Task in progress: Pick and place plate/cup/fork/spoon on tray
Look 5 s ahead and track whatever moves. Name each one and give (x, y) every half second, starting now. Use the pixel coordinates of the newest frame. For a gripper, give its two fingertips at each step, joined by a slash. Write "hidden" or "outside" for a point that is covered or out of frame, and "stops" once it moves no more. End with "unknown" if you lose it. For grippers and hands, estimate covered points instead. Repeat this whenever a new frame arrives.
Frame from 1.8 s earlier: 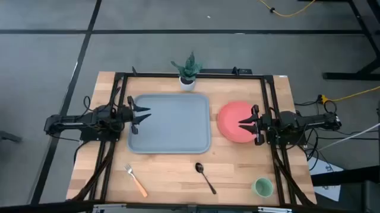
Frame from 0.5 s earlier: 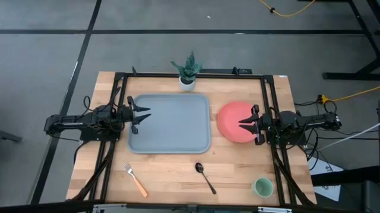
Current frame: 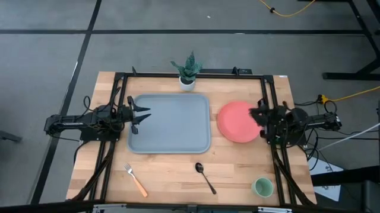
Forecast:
robot's right gripper: (252, 109)/(252, 106) (283, 78)/(286, 77) (275, 52)/(279, 51) (262, 51)/(265, 50) (237, 79)/(239, 77) (232, 80)/(234, 79) (226, 87)/(228, 85) (238, 94)/(240, 92) (241, 104)/(242, 102) (238, 112)/(239, 110) (238, 113)/(238, 111)

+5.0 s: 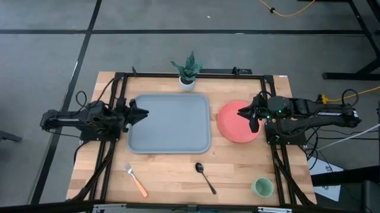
robot's left gripper: (149, 112)/(148, 115) (154, 136)/(156, 139) (143, 154)/(147, 154) (120, 167)/(124, 168) (112, 175)/(117, 175) (110, 168)/(116, 168) (136, 179)/(141, 178) (134, 176)/(139, 176) (141, 176)/(145, 174) (131, 171)/(136, 169) (133, 177)/(137, 175)
robot's right gripper: (238, 113)/(238, 111) (238, 114)/(239, 111) (241, 115)/(242, 112) (241, 114)/(242, 112) (243, 115)/(244, 113) stops

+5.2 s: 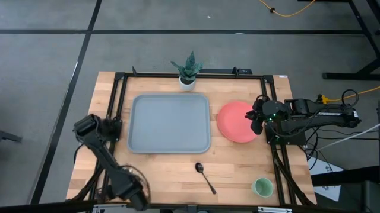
robot's left gripper: (110, 192)/(115, 190) (120, 187)/(125, 185) (128, 178)/(132, 176) (135, 177)/(138, 174) (132, 173)/(137, 171) (138, 167)/(143, 165) (140, 175)/(144, 172) (134, 181)/(138, 178) (136, 180)/(140, 177) (133, 184)/(137, 180) (134, 184)/(138, 181)

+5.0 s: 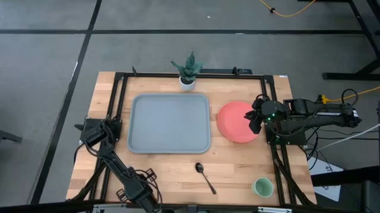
fork with orange handle: hidden hidden hidden (139, 177) (150, 163) (168, 139) (186, 115) (194, 119) (196, 122) stops
robot's left gripper: (134, 184)/(138, 181) (134, 184)/(138, 181) (137, 183)/(139, 181) (139, 182)/(140, 181) (141, 170)/(143, 169) (164, 133)/(165, 133) (187, 116)/(189, 116) (195, 124)/(197, 124) (197, 125)/(199, 125) (197, 126)/(200, 126) (200, 123)/(203, 123)

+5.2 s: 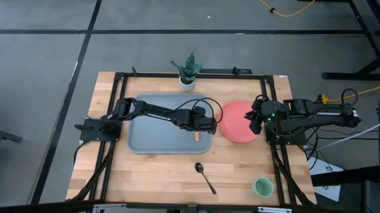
black spoon: (205, 177) (205, 177) hidden hidden hidden hidden (169, 173) (164, 170) stops
robot's left gripper: (202, 123)/(205, 124) (206, 133)/(209, 135) (218, 164)/(220, 166) (223, 176)/(224, 179) (209, 178)/(211, 181) (199, 179)/(201, 182) (182, 175)/(184, 178) (176, 171)/(179, 174) (166, 170)/(168, 173) (156, 159)/(157, 162) (163, 154)/(165, 157)

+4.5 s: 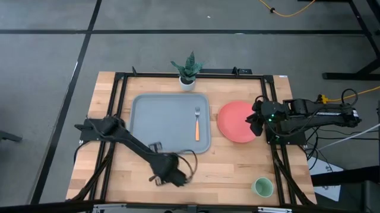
black spoon: (164, 170) (164, 170) (164, 170) (165, 169) (165, 169) (165, 163) (159, 139) (150, 125) (142, 124) stops
robot's left gripper: (156, 159)/(157, 162) (163, 154)/(165, 157) (162, 169)/(164, 172) (164, 168)/(165, 171) (162, 168)/(162, 168) (168, 168)/(168, 168) (159, 144)/(159, 144) (150, 126)/(150, 126) (143, 126)/(143, 126) (141, 125)/(143, 125) (147, 123)/(149, 124)

